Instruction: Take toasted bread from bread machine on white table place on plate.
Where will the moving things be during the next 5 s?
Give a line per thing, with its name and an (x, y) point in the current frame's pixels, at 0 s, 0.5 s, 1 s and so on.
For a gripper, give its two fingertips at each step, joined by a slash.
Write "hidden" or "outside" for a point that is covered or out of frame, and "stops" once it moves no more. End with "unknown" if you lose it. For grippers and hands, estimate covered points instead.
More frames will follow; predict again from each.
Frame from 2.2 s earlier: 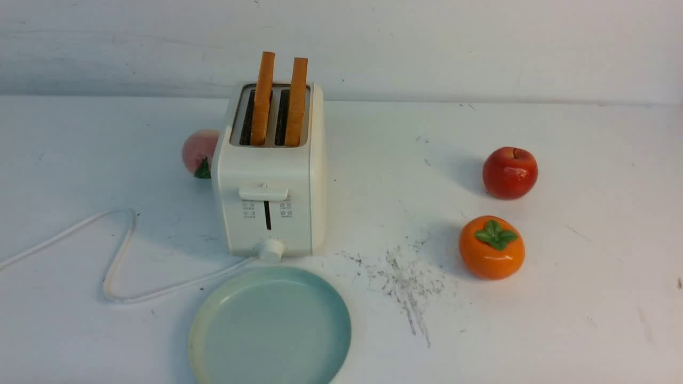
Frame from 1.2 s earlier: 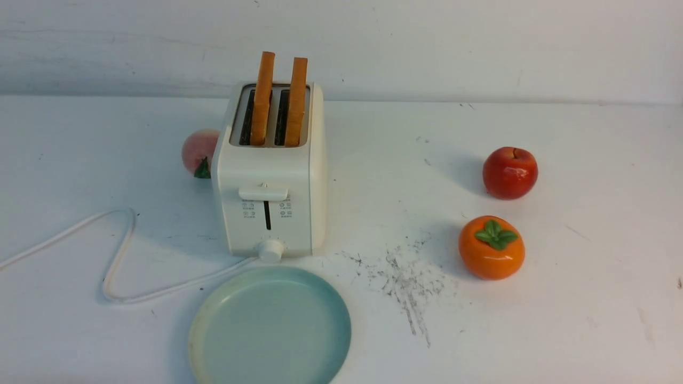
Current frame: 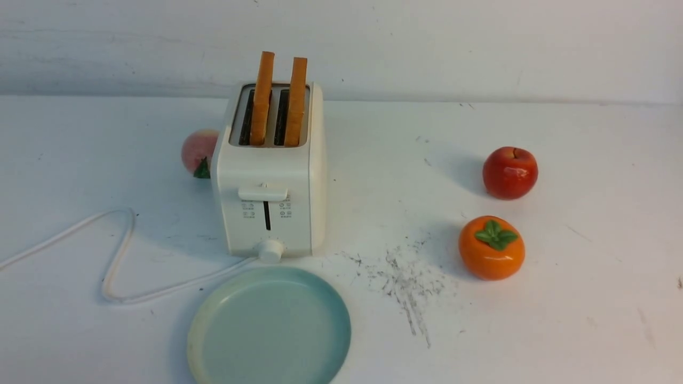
toasted bread slice: (261, 107) (261, 107) (261, 107) (261, 107) (248, 85) (210, 54) (249, 259) (282, 282) (284, 302) (279, 310) (273, 334)
robot's left gripper: outside (53, 313)/(53, 313) (128, 139)/(129, 139) (236, 88)/(267, 89) (258, 85)/(263, 86) outside (221, 270)/(227, 268) (262, 278)/(267, 276) (263, 303)/(268, 302) (236, 313)/(262, 312) outside
robot's right gripper: outside outside (640, 318)/(642, 318) (640, 298)/(641, 298) (640, 298)/(642, 297) (638, 297)/(640, 297) (637, 297)/(640, 297) (637, 298)/(640, 297) (637, 301)/(640, 301) (636, 301)/(641, 301) (614, 281)/(618, 281)

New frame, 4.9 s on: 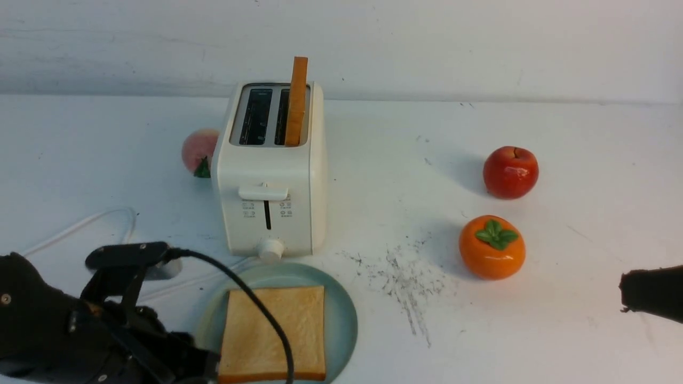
toasted bread slice: (296, 109) (296, 109) (296, 109) (298, 109) (304, 3) (406, 113) (342, 234) (284, 316) (264, 321) (266, 320) (270, 324)
robot's left gripper: (194, 366)/(218, 368) (71, 330)/(71, 330) outside outside outside outside outside outside outside outside outside
robot's right gripper: (625, 293)/(630, 293) (503, 211)/(507, 211) (305, 113)/(338, 116) (287, 109)/(309, 112) outside (433, 89)/(445, 88) (374, 248)/(383, 251) (302, 319)/(310, 321) (298, 271)/(304, 273) (299, 294)/(305, 296) (302, 302)/(309, 303)

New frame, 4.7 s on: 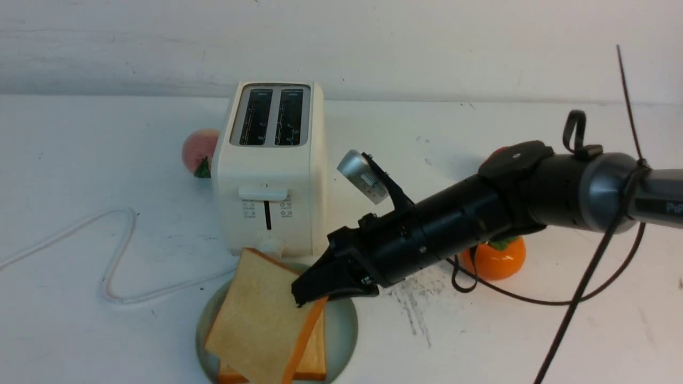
toasted bread slice: (267, 320) (273, 326) (279, 332) stops
robot's right gripper: (294, 293)/(301, 295) (309, 310)/(325, 314) (408, 222)/(427, 231) outside outside outside outside outside outside outside outside

